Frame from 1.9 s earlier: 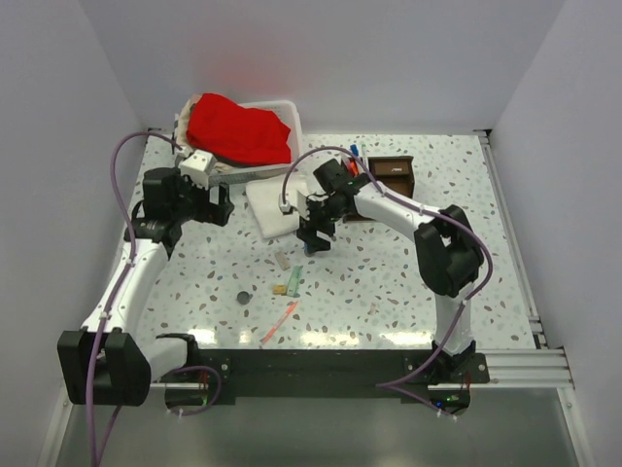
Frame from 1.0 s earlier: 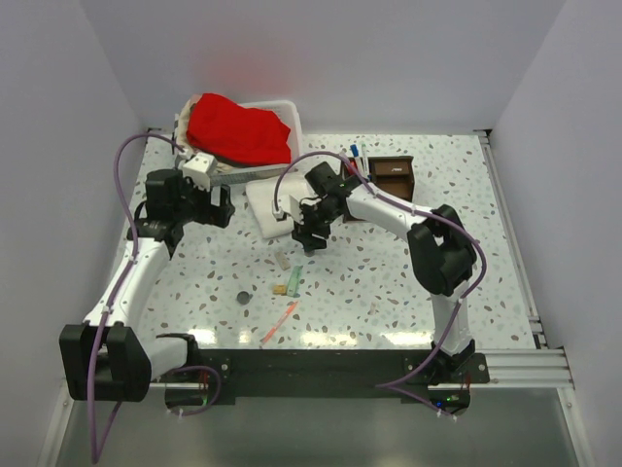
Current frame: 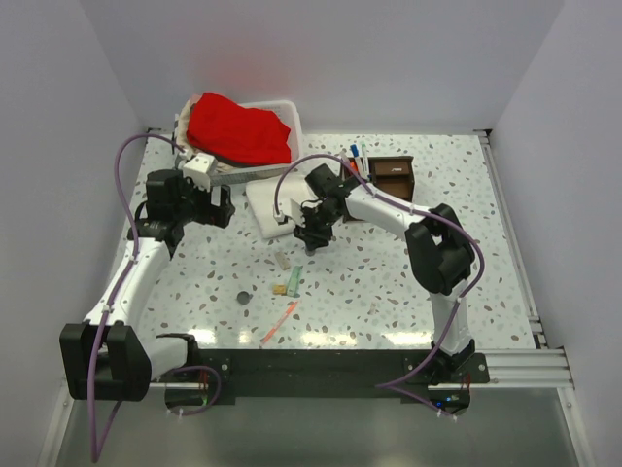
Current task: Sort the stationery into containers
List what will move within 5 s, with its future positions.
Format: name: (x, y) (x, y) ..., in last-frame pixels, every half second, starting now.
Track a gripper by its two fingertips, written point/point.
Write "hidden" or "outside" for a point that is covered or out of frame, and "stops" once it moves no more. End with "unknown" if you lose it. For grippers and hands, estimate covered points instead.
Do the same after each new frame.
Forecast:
blue and grey glue stick: (243, 298) (243, 298) (243, 298) (243, 298) (243, 298) (243, 298) (243, 298) (244, 296) (257, 272) (346, 184) (384, 181)
robot's left gripper: (203, 198)/(234, 208) (182, 214)/(214, 216) (165, 221)/(198, 217) (166, 226)/(199, 223) (169, 225)/(202, 223) (169, 225)/(202, 223) (170, 226)/(202, 224) (169, 221)/(201, 219) (164, 203)/(198, 203) (169, 191)/(201, 193) (176, 194)/(206, 196)
robot's right gripper: (308, 248)/(308, 240) (273, 261)/(270, 252) (248, 305)/(243, 296) (238, 295)/(233, 286) (241, 297)/(236, 288) (242, 298)/(237, 290) (244, 301)/(239, 293) (244, 300)/(240, 292) (249, 270)/(246, 261) (330, 172)/(333, 161) (385, 176)/(390, 170)

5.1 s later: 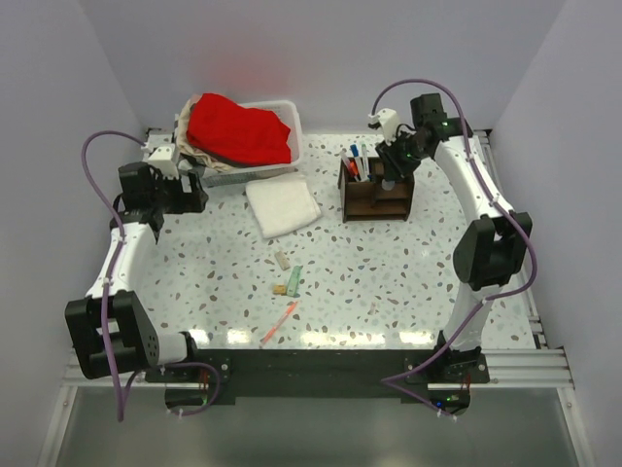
robot's left gripper: (176, 195)/(206, 196) (178, 195)/(208, 196) (179, 194)/(209, 195) (180, 194)/(209, 195) (197, 194)/(226, 205) (257, 239)/(269, 269) (258, 254)/(273, 272) (262, 259)/(279, 272) (234, 230)/(257, 240) (182, 216)/(213, 219) (178, 222)/(210, 225)
robot's right gripper: (386, 177)/(392, 171) (391, 180)/(397, 173) (394, 179)/(400, 173) (388, 184)/(409, 167) (392, 165)/(418, 143) (360, 251)/(369, 223) (380, 299)/(378, 265) (366, 287)/(366, 255) (350, 276)/(338, 247) (320, 272)/(299, 258) (304, 276)/(288, 268)

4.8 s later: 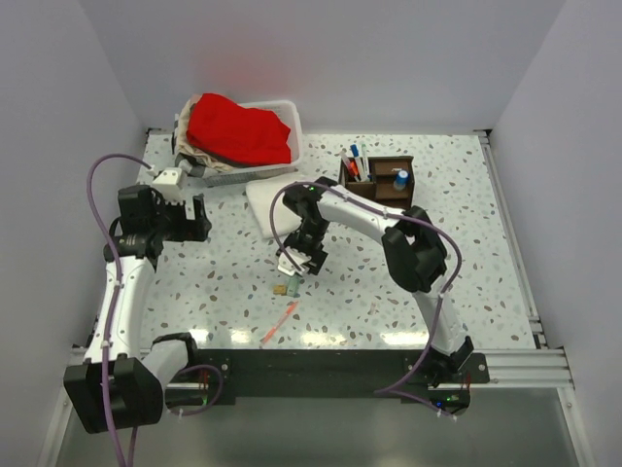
green correction tape: (294, 281) (294, 281) (294, 281) (293, 278) (318, 269) (352, 247) (374, 236) (393, 228) (401, 221) (401, 214) (401, 211)
robot's left gripper: (178, 221)/(210, 224) (179, 223)/(211, 225) (179, 222)/(210, 224) (181, 222)/(212, 223) (188, 214)/(217, 214) (193, 190)/(220, 189) (193, 176)/(220, 176) (191, 177)/(219, 177) (192, 181)/(220, 182) stops
robot's right gripper: (308, 273)/(289, 264) (302, 279)/(289, 273) (301, 277)/(290, 272) (298, 272)/(296, 271) (327, 268)/(327, 265) (359, 258)/(361, 255) (394, 236)/(399, 235) (401, 231)/(406, 231) (400, 222)/(405, 221) (399, 214)/(404, 214) (398, 209)/(403, 209)

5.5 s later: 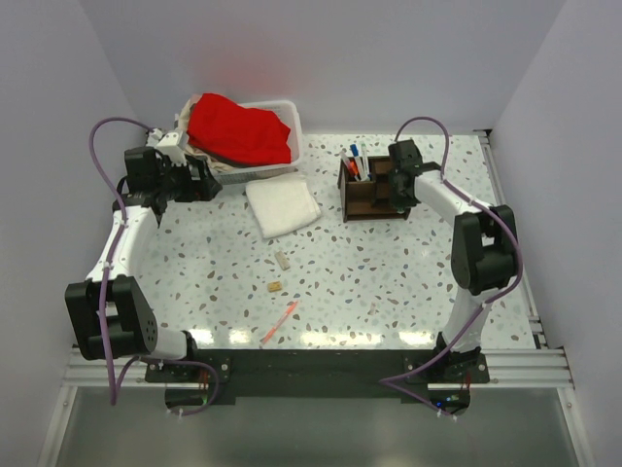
beige eraser: (282, 260) (282, 260) (282, 260) (282, 260) (282, 260) (282, 260) hidden hidden hidden hidden (355, 198)
robot's left gripper: (193, 186)/(221, 186) (193, 186)/(221, 186) (195, 187)/(222, 188) (194, 187)/(221, 189) (186, 189)/(216, 194) (175, 191)/(209, 195) (160, 184)/(195, 184) (160, 186)/(196, 185) (160, 185)/(195, 185) (162, 186)/(197, 185) (172, 184)/(203, 184)
robot's right gripper: (399, 205)/(404, 205) (397, 205)/(406, 205) (396, 207)/(407, 207) (384, 222)/(405, 217) (311, 240)/(325, 229) (293, 251)/(308, 243) (285, 263)/(297, 256) (279, 268)/(294, 259) (282, 267)/(291, 262) (285, 265)/(286, 265) (341, 216)/(342, 215)

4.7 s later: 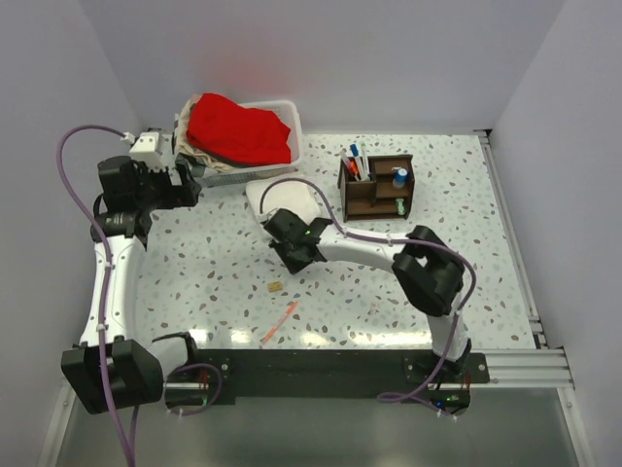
beige eraser: hidden (355, 198) hidden hidden hidden hidden hidden hidden hidden (393, 203) (393, 203)
robot's left gripper: (165, 186)/(199, 186) (172, 179)/(204, 179) (173, 176)/(205, 176) (174, 177)/(205, 177) (176, 179)/(206, 179) (176, 179)/(207, 179) (176, 179)/(207, 179) (176, 177)/(207, 177) (172, 176)/(204, 177) (168, 174)/(201, 176) (166, 176)/(199, 178)
robot's right gripper: (292, 265)/(294, 265) (377, 209)/(379, 209) (397, 219)/(399, 219) (396, 220)/(397, 220) (393, 209)/(394, 209) (393, 204)/(395, 204) (390, 204)/(399, 203) (393, 202)/(403, 201) (337, 256)/(350, 243) (296, 295)/(291, 274) (277, 289)/(274, 274)

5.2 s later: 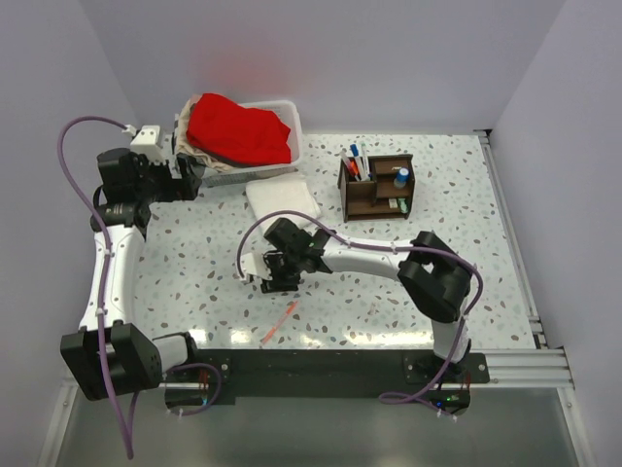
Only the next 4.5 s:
robot's right gripper: (276, 290)/(272, 275) (277, 292)/(273, 277) (278, 295)/(275, 281) (280, 288)/(279, 282) (348, 201)/(353, 198) (382, 211)/(388, 211) (383, 215)/(389, 214) (382, 205)/(387, 204) (382, 204)/(390, 203) (380, 204)/(395, 202)

